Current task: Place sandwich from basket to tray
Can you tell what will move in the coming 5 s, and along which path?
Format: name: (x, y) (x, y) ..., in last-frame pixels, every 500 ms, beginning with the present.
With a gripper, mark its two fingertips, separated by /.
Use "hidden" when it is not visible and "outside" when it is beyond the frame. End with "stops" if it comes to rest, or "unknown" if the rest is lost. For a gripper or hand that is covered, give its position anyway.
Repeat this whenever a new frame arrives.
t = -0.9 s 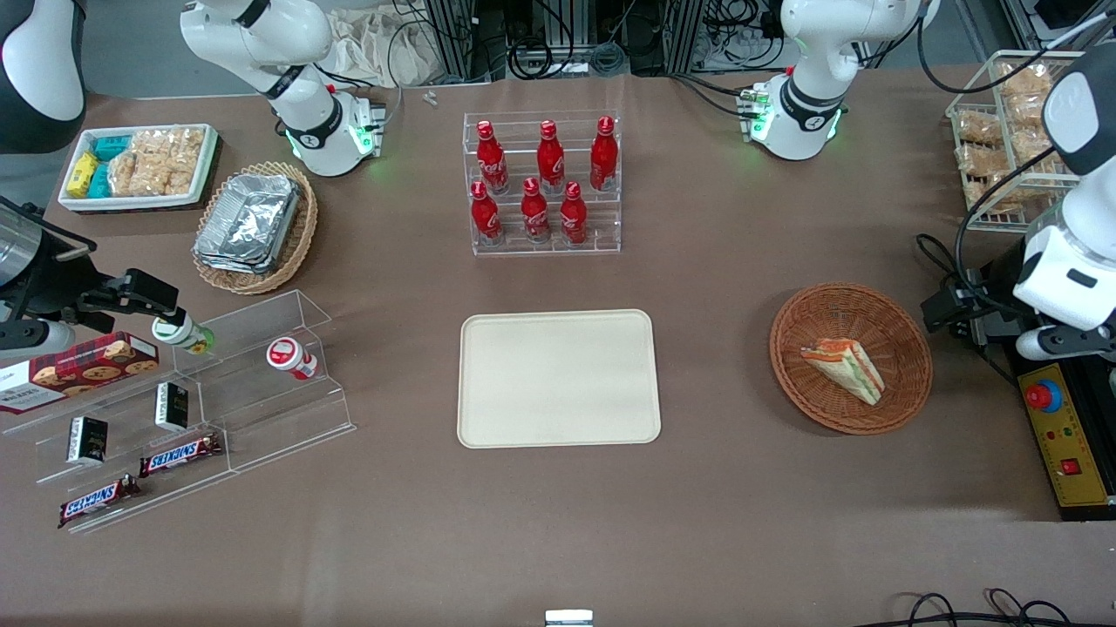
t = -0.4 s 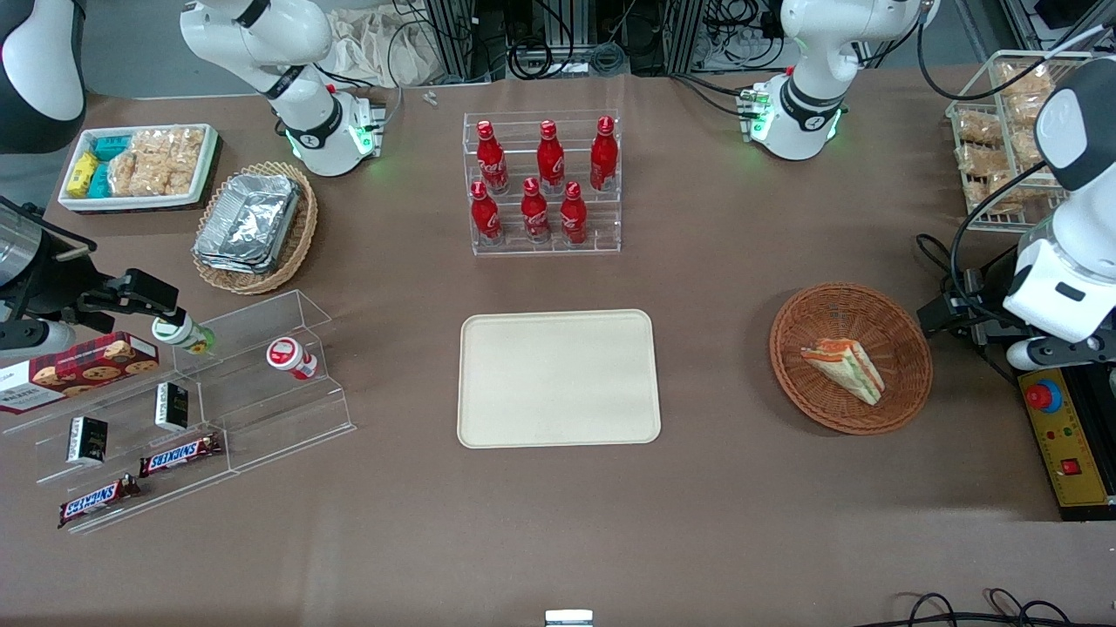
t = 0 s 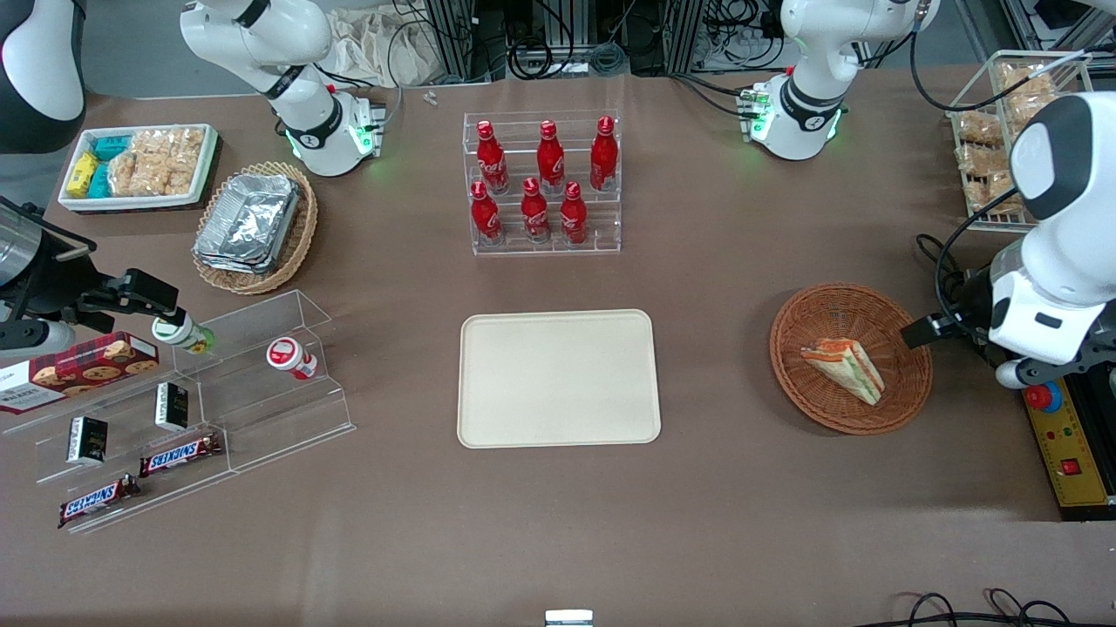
wrapped triangular sandwich: (846, 369) (846, 369) (846, 369) (846, 369) (846, 369) (852, 368) (872, 364) (865, 359) (784, 359) (705, 374) (650, 394)
gripper: (909, 346)/(966, 324) (880, 374)/(919, 340) (845, 386)/(881, 353) (832, 377)/(865, 346) (823, 375)/(854, 346) (830, 369)/(841, 358) (846, 369)/(852, 364) (908, 342)/(917, 337) (810, 320)/(820, 317) (688, 356)/(696, 356) (636, 377)/(644, 378)

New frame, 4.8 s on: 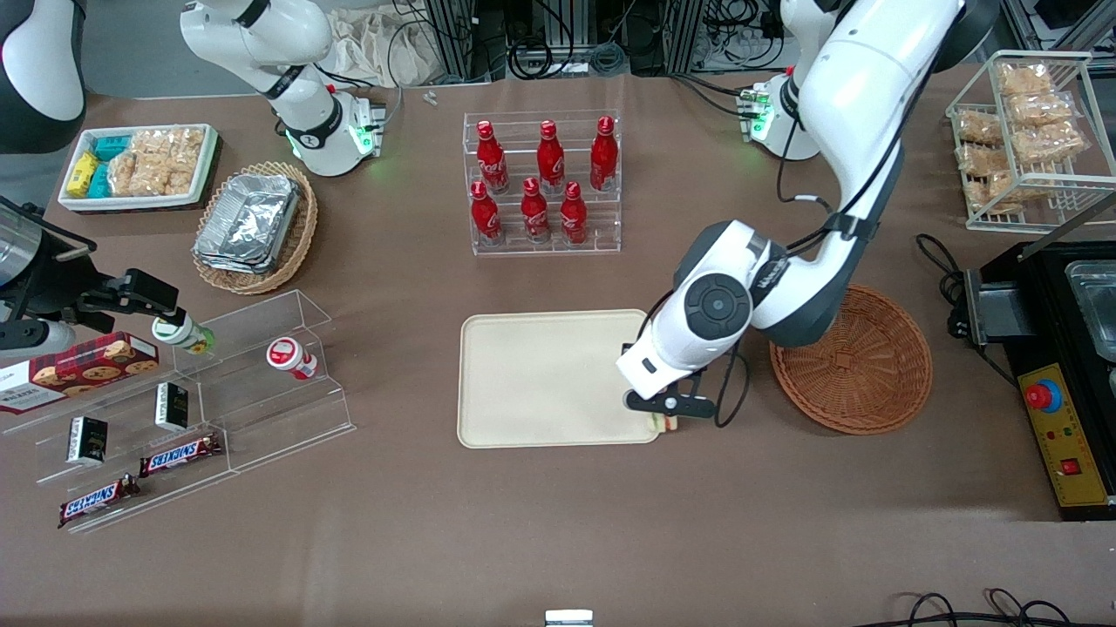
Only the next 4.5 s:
wrapped triangular sandwich: (656, 394) (641, 394) (633, 394) stops
gripper: (648, 369)/(657, 370) (629, 378)/(637, 379) (629, 378)/(636, 379) (617, 371)/(627, 372) (616, 376)/(659, 380) (747, 383)/(807, 373) (851, 359)/(915, 340) (882, 353)/(941, 334) (869, 335)/(928, 317) (924, 309)/(987, 299)

